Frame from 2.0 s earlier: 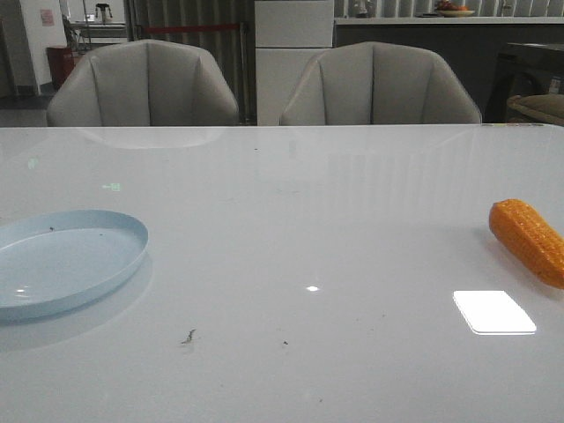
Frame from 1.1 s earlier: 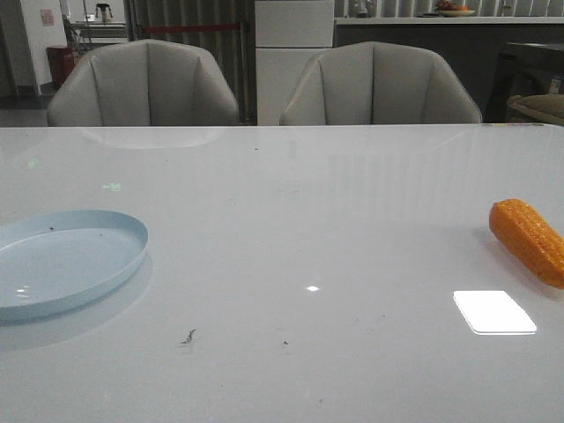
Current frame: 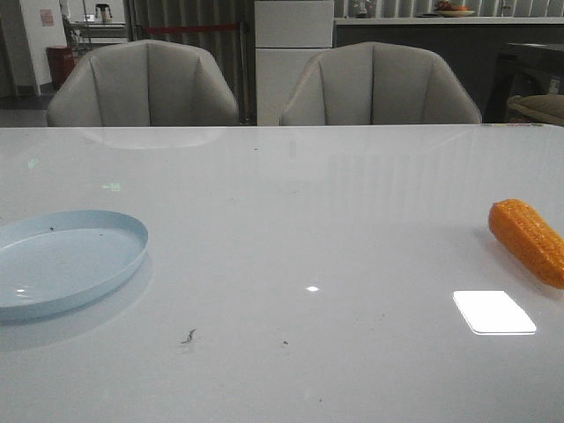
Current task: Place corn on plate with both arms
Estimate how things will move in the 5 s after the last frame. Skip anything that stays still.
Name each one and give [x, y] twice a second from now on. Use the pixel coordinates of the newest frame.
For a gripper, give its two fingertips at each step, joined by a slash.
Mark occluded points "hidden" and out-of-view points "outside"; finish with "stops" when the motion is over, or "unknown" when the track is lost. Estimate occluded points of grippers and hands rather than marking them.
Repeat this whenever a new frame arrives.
light blue plate: [37, 263] [37, 263] [37, 263] [37, 263] [37, 263] [37, 263] [37, 263] [47, 250] [83, 177] [197, 157] [269, 206]
robot's left gripper: outside outside outside outside outside outside outside outside outside/[3, 159] [116, 125]/[126, 121] [197, 170]/[207, 167]

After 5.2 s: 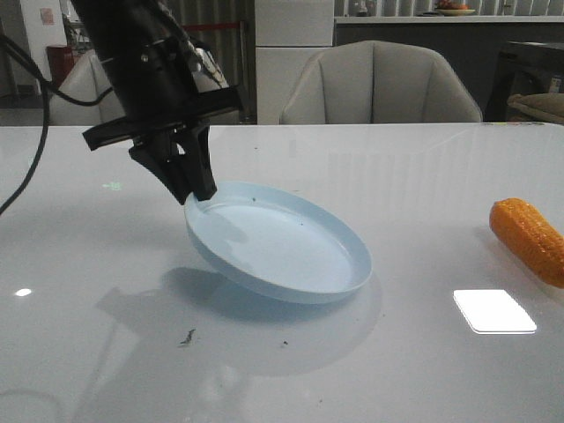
light blue plate: [279, 242] [282, 267] stops
orange corn cob: [533, 243] [533, 243] [533, 243] [533, 243] [533, 243] [533, 243] [533, 243] [532, 241] [519, 209] [391, 147] [312, 215]
robot's left gripper: [197, 208]/[207, 206] [185, 258]/[207, 255] [201, 84]/[227, 82] outside outside outside outside stops
robot's right gripper: outside outside outside outside outside outside [538, 102]/outside [514, 203]/outside [507, 190]/[552, 192] [379, 91]/[417, 90] [277, 182]/[314, 174]

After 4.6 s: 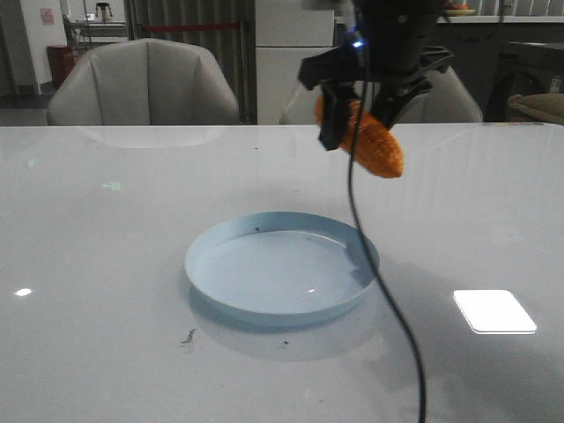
orange corn cob: [360, 137] [301, 234] [298, 243] stops
robot's right gripper: [344, 100]/[382, 98] [276, 197]/[314, 188] [270, 160]/[319, 151] outside outside stops

